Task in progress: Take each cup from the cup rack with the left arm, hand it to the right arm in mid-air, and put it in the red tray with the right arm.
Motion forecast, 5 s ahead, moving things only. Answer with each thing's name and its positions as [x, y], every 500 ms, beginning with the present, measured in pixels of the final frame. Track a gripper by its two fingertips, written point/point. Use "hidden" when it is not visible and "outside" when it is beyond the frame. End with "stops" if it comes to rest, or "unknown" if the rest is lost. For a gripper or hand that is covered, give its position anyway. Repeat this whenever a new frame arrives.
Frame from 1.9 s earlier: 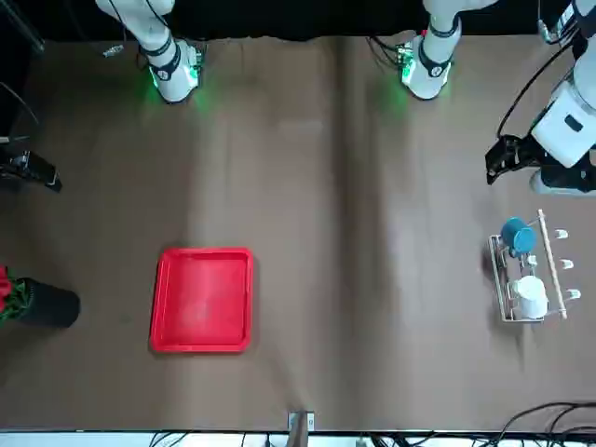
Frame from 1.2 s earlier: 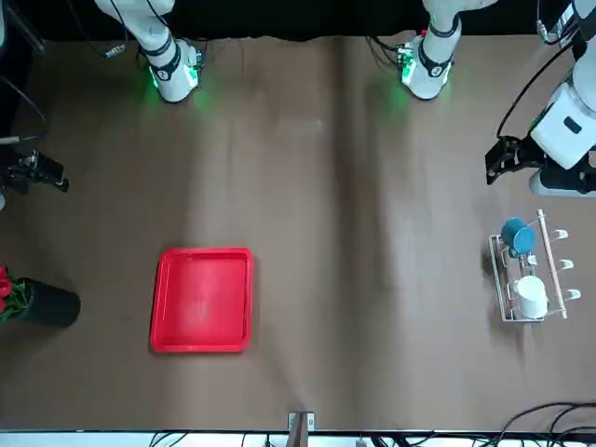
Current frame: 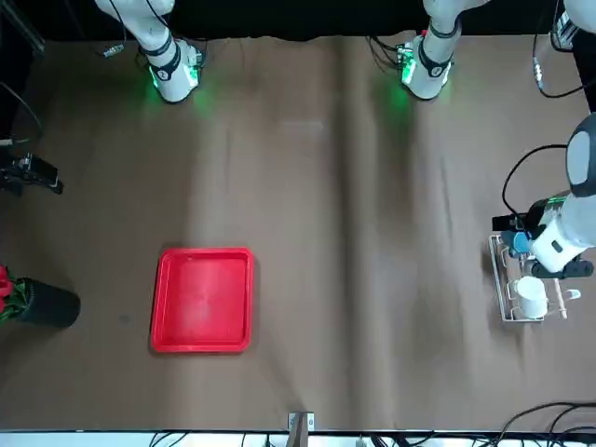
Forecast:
right gripper: [494, 228]/[495, 221] [501, 226]/[502, 232] [505, 224]/[507, 232] [509, 223]/[510, 231] [509, 224]/[511, 232] stops

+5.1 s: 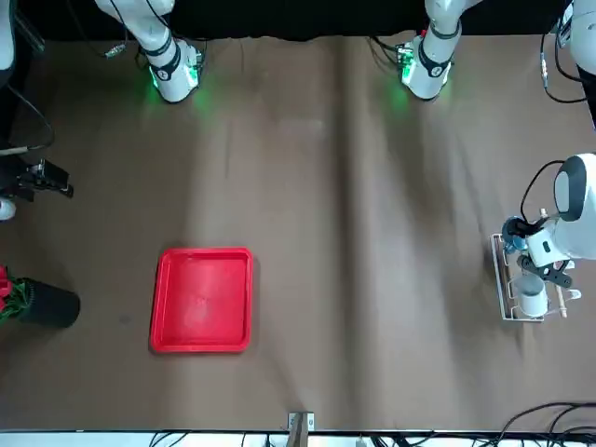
blue mug: [518, 234] [519, 235] [520, 231] [528, 224] [531, 217] [498, 212] [442, 206] [395, 210] [332, 227] [287, 240] [269, 243]
left gripper: [72, 188]/[71, 196] [72, 188]/[71, 196] [72, 188]/[71, 196] [72, 188]/[71, 196] [72, 188]/[71, 196] [74, 190]/[71, 197] [87, 196]/[78, 203] [121, 204]/[98, 216] [155, 203]/[138, 219] [196, 200]/[189, 215] [228, 204]/[227, 214]
right gripper: [509, 228]/[511, 233] [511, 228]/[513, 233] [511, 225]/[513, 230] [519, 217]/[521, 222] [523, 210]/[524, 215] [492, 205]/[494, 210] [442, 201]/[445, 205] [400, 206]/[403, 211] [338, 222]/[339, 226] [290, 232]/[292, 235] [271, 233]/[273, 237]

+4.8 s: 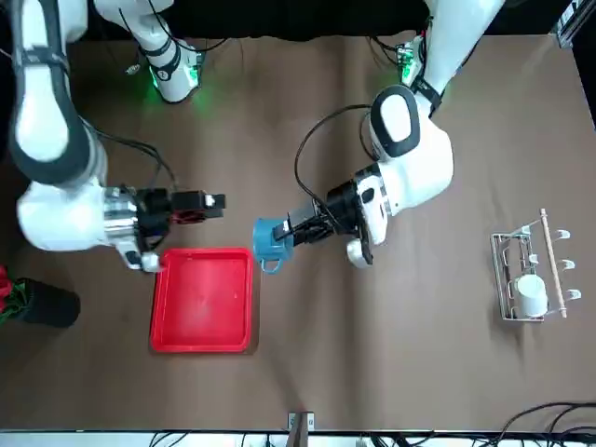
blue mug: [272, 242] [265, 244] [264, 242] [263, 240] [262, 241] [261, 242] [261, 243] [258, 245] [256, 249] [230, 293] [208, 315]
left gripper: [224, 200]/[223, 212] [233, 210]/[233, 217] [235, 221]/[237, 226] [236, 225]/[240, 232] [243, 228]/[245, 235] [249, 231]/[249, 236] [256, 234]/[254, 238] [255, 237]/[253, 241] [252, 241]/[250, 245] [231, 284]/[227, 288] [212, 305]/[207, 308]
right gripper: [274, 232]/[277, 237] [266, 235]/[269, 238] [264, 232]/[267, 237] [263, 230]/[266, 235] [262, 232]/[265, 236] [262, 233]/[265, 238] [262, 235]/[265, 239] [267, 239]/[271, 244] [277, 249]/[282, 254] [338, 275]/[342, 280] [388, 263]/[392, 267]

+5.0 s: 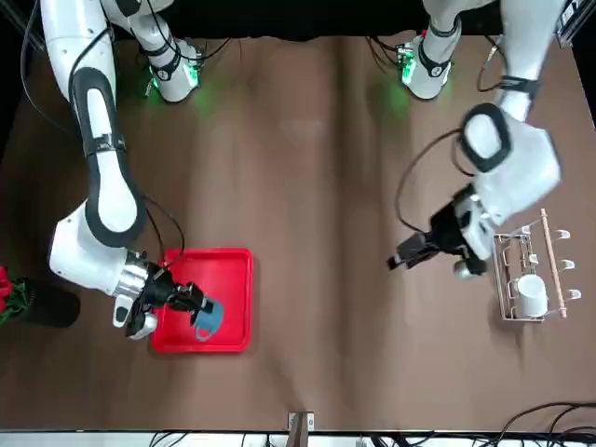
blue mug: [208, 315] [196, 309] [184, 304] [175, 300] stops
left gripper: [212, 305]/[207, 308] [202, 302]/[196, 304] [191, 298]/[185, 300] [183, 295]/[177, 296] [187, 292]/[175, 298] [190, 290]/[174, 299] [192, 288]/[171, 299] [165, 279]/[153, 286] [156, 277]/[146, 281] [139, 269]/[131, 271] [124, 246]/[116, 248]
right gripper: [388, 263]/[392, 267] [433, 269]/[436, 276] [477, 276]/[481, 285] [512, 281]/[516, 292] [511, 280]/[516, 294] [510, 279]/[517, 296] [509, 278]/[517, 297] stops

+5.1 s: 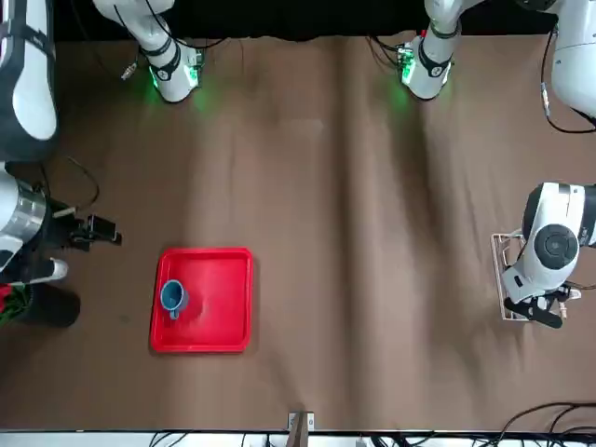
white mug: hidden hidden hidden hidden hidden [456, 258] [435, 246] [404, 228] [373, 210] [344, 216] [317, 224]
left gripper: [121, 238]/[113, 240] [132, 228]/[123, 230] [143, 223]/[130, 227] [150, 220]/[128, 230] [149, 216]/[128, 226] [150, 218]/[132, 230] [159, 208]/[145, 223] [172, 191]/[163, 210] [191, 181]/[185, 201] [208, 178]/[206, 198] [221, 186]/[220, 205]
right gripper: [512, 280]/[520, 301] [513, 281]/[520, 301] [514, 281]/[521, 301] [516, 279]/[522, 301] [516, 268]/[522, 289] [464, 250]/[475, 266] [426, 238]/[438, 247] [398, 228]/[409, 231] [368, 217]/[382, 205] [344, 231]/[354, 203] [321, 243]/[327, 207]

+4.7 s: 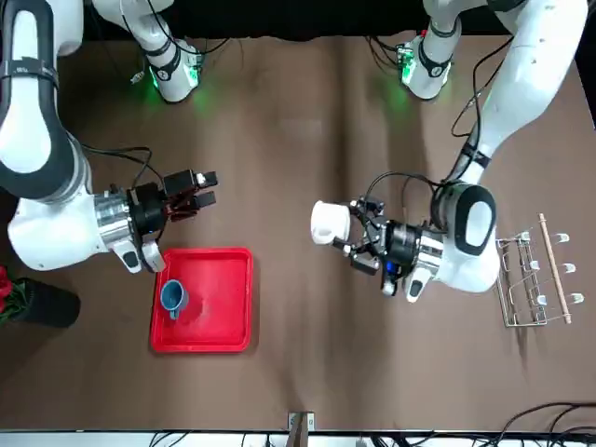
white mug: [331, 223] [305, 225] [279, 227] [266, 227] [264, 226] [264, 226] [262, 229] [257, 244] [238, 267] [224, 286] [218, 291]
left gripper: [216, 177]/[215, 197] [225, 194]/[224, 211] [233, 211]/[234, 225] [244, 217]/[244, 229] [254, 214]/[254, 225] [263, 211]/[262, 219] [263, 217]/[261, 223] [261, 231]/[258, 236] [245, 255]/[242, 259] [234, 275]/[229, 278] [228, 283]/[223, 285]
right gripper: [334, 242]/[342, 207] [309, 244]/[315, 207] [284, 247]/[287, 208] [272, 246]/[274, 206] [270, 245]/[272, 204] [271, 246]/[273, 206] [270, 250]/[272, 202] [270, 253]/[271, 205] [288, 258]/[295, 218] [321, 260]/[335, 228] [346, 260]/[364, 239]

